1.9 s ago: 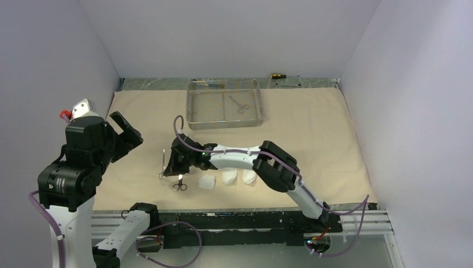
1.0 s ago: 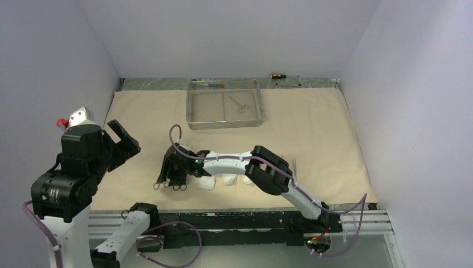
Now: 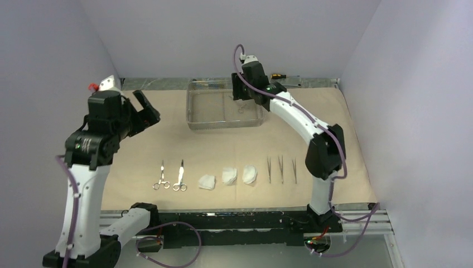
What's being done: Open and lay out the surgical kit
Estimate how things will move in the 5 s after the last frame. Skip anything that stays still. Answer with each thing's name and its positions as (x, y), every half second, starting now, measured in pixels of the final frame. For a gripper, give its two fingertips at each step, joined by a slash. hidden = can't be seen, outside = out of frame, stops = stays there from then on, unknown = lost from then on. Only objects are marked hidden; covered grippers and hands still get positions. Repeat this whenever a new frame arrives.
slender steel ring-handled forceps: (239, 105) (239, 105) (239, 105) (239, 105) (239, 104) (236, 100) (223, 99) (212, 101) (203, 105) (197, 108) (193, 111)
robot's left gripper: (135, 124)/(158, 112) (153, 111)/(174, 101) (161, 112)/(181, 103) (163, 113)/(182, 104) (172, 112)/(189, 104) (186, 109)/(202, 99) (202, 96)/(214, 85) (208, 94)/(213, 89) (207, 95)/(207, 95) (205, 91)/(205, 91) (205, 96)/(205, 96)
robot's right gripper: (233, 95)/(244, 93) (240, 102)/(247, 98) (235, 104)/(240, 100) (237, 104)/(239, 103) (237, 106)/(238, 105) (236, 97)/(237, 96) (226, 90)/(228, 90) (208, 99)/(209, 98) (200, 100)/(209, 95) (208, 111)/(214, 106) (198, 115)/(199, 113)

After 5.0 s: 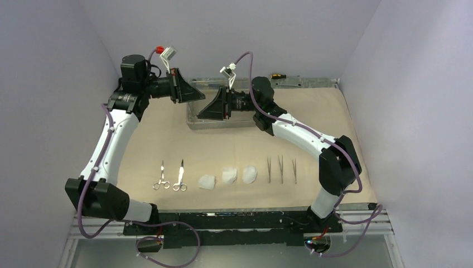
slender steel ring-handled forceps: (192, 111) (188, 114) (155, 134) (143, 164) (141, 174) (138, 178) (141, 179) stops
robot's left gripper: (205, 96)/(205, 96) (189, 96)/(202, 95) (116, 135)/(140, 119) (93, 164)/(114, 143) (84, 177)/(103, 157) (82, 179)/(101, 159) (82, 177)/(101, 157) (99, 157)/(118, 137) (112, 156)/(134, 138) (124, 164)/(140, 148) (141, 181)/(148, 167)
robot's right gripper: (198, 115)/(198, 114) (195, 118)/(195, 118) (161, 142)/(161, 142) (147, 171)/(147, 171) (144, 180)/(144, 180) (139, 182)/(140, 183) (138, 180)/(150, 184) (165, 137)/(178, 140) (244, 118)/(259, 118) (268, 122)/(281, 124) (274, 119)/(286, 122)

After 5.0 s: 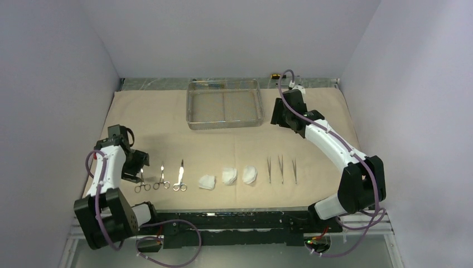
slender steel ring-handled forceps: (142, 180) (142, 180) (142, 180) (142, 180) (140, 178) (137, 169) stops
robot's left gripper: (141, 181)/(147, 166) (139, 183)/(143, 166) (139, 189)/(142, 172) (141, 191)/(144, 176) (141, 186)/(144, 177) (136, 175)/(140, 167) (130, 172)/(136, 160) (130, 159)/(136, 150) (137, 155)/(141, 149) (137, 160)/(141, 154) (120, 128)/(133, 112)
robot's right gripper: (274, 119)/(287, 122) (278, 117)/(290, 120) (278, 118)/(290, 122) (278, 117)/(289, 120) (277, 117)/(288, 121) (277, 117)/(287, 121) (277, 117)/(287, 121) (277, 117)/(287, 121) (277, 117)/(287, 120) (277, 118)/(287, 121) (281, 110)/(296, 116)

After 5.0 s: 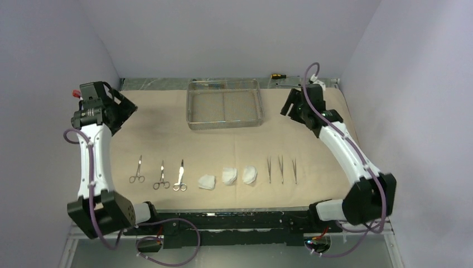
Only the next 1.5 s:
robot's left gripper: (120, 126)/(134, 110) (113, 144)/(133, 125) (97, 172)/(122, 153) (90, 180)/(118, 163)
robot's right gripper: (283, 110)/(298, 116) (314, 120)/(338, 130) (338, 122)/(364, 132) (359, 132)/(388, 144)

